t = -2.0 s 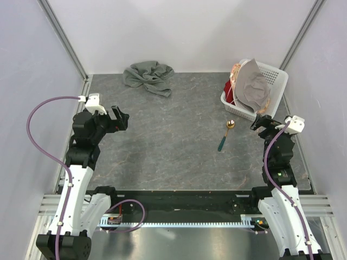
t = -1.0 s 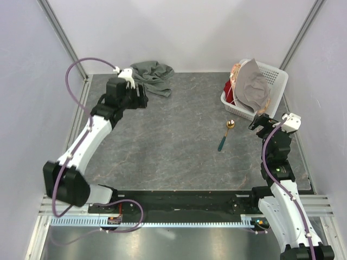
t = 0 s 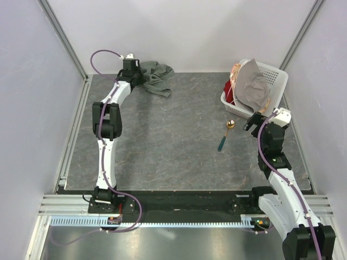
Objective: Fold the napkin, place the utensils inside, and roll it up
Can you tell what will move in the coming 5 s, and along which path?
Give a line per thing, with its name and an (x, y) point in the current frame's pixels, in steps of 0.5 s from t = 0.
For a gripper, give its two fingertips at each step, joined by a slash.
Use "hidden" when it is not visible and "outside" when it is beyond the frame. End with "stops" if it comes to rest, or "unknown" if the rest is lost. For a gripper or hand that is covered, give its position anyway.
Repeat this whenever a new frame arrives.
grey-green cloth napkin: (149, 77) (151, 88) (136, 106) (144, 129) (146, 134) (146, 134) (146, 134) (146, 134) (145, 131) stops
robot's left gripper: (144, 80)/(147, 79) (143, 85)/(143, 85) (134, 78)/(134, 78) (133, 120)/(146, 116) (134, 136)/(142, 134) (138, 136)/(145, 136) (138, 140)/(145, 139) (142, 140)/(142, 140) (137, 120)/(137, 120) (136, 130)/(136, 130) (137, 135)/(139, 134)
robot's right gripper: (250, 118)/(267, 124) (234, 116)/(250, 118) (212, 123)/(226, 121) (208, 129)/(222, 128) (201, 137)/(214, 135) (200, 138)/(213, 137) (199, 139)/(212, 137) (198, 140)/(212, 138) (187, 138)/(201, 136) (165, 144)/(178, 141) (165, 145)/(178, 141)

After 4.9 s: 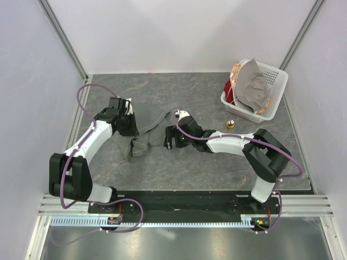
grey-green cloth napkin: (144, 129) (142, 129) (140, 130) (151, 125) (161, 121) (163, 121) (165, 120) (166, 120) stops
robot's left gripper: (136, 134)/(138, 134) (137, 134)/(137, 134) (133, 120)/(133, 120) (122, 112)/(122, 112) (124, 119)/(124, 119) (126, 121)/(126, 121) stops
robot's right gripper: (164, 144)/(178, 141) (160, 149)/(173, 145) (141, 145)/(153, 141) (164, 133)/(164, 133) (179, 119)/(191, 116) (194, 127)/(207, 127) (180, 104)/(180, 103) (189, 114)/(200, 114) (195, 117)/(207, 119) (190, 110)/(190, 110) (176, 93)/(187, 94)

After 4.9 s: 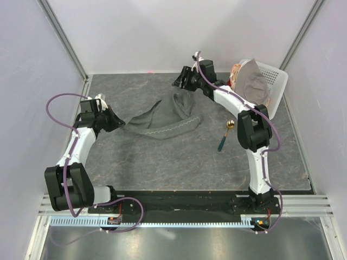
grey-green cloth napkin: (168, 118) (168, 118) (168, 118) (168, 116) (169, 109) (172, 118) (172, 132) (156, 86) (157, 84) (166, 119) (168, 122)
robot's left gripper: (124, 123)/(124, 123) (124, 123)/(124, 123) (124, 122)/(124, 122) (125, 122)/(125, 122) (121, 102)/(121, 102) (94, 81)/(94, 81) (112, 77)/(112, 77) (103, 40)/(103, 40) (109, 113)/(111, 111) (105, 133)/(116, 121) (116, 124)/(131, 117)
robot's right gripper: (174, 85)/(180, 86) (191, 99)/(204, 99) (194, 115)/(206, 113) (198, 118)/(199, 118) (209, 93)/(209, 93) (262, 78)/(262, 78) (215, 70)/(215, 70) (197, 33)/(197, 33) (207, 104)/(208, 104) (207, 131)/(222, 128) (208, 138)/(223, 138)

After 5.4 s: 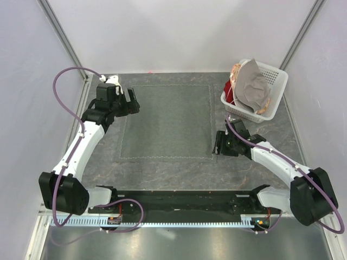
grey-green cloth napkin: (168, 122) (168, 122) (168, 122) (167, 122) (163, 120) (161, 118) stops
robot's left gripper: (122, 109)/(139, 106) (121, 112)/(139, 110) (122, 112)/(139, 110) (123, 112)/(140, 110) (125, 112)/(142, 110) (145, 119)/(158, 119) (162, 120)/(170, 122) (160, 123)/(167, 124) (162, 122)/(164, 123) (163, 122)/(163, 122) (161, 119)/(163, 120)
robot's right gripper: (213, 152)/(223, 153) (213, 159)/(220, 161) (211, 159)/(214, 160) (212, 159)/(212, 159) (187, 133)/(187, 133) (167, 121)/(174, 121) (197, 114)/(206, 116) (201, 122)/(211, 123) (202, 126)/(211, 127) stops

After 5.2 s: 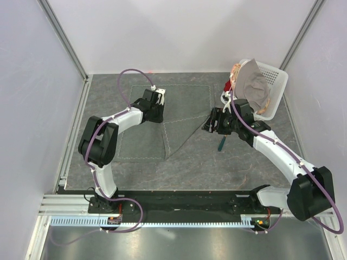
grey-green cloth napkin: (161, 118) (161, 118) (161, 118) (158, 115) (154, 112) (153, 110) stops
robot's left gripper: (161, 119)/(163, 120) (162, 123)/(162, 123) (162, 122)/(162, 122) (154, 107)/(154, 107) (141, 96)/(141, 96) (138, 87)/(138, 87) (136, 85)/(136, 85) (130, 82)/(130, 82) stops
robot's right gripper: (203, 128)/(213, 129) (203, 128)/(213, 130) (206, 129)/(217, 130) (205, 129)/(217, 129) (207, 126)/(219, 127) (208, 126)/(221, 128) (208, 128)/(221, 129) (208, 129)/(221, 131) stops

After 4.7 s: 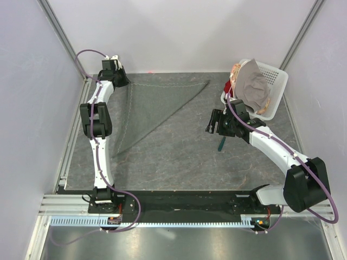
robot's left gripper: (130, 82)/(130, 82) (127, 83)/(133, 81) (116, 76)/(130, 71) (112, 75)/(127, 71) (118, 75)/(132, 72) (130, 83)/(136, 82) (129, 85)/(134, 83) (129, 87)/(134, 86) (129, 86)/(133, 85) (125, 87)/(137, 84) (147, 97)/(160, 93)
robot's right gripper: (207, 130)/(219, 132) (206, 130)/(219, 132) (208, 128)/(221, 129) (217, 120)/(232, 120) (218, 123)/(233, 124) (214, 124)/(229, 125) (211, 125)/(226, 126) (211, 124)/(226, 125) (211, 123)/(226, 125) (210, 123)/(225, 124) (203, 122)/(217, 123)

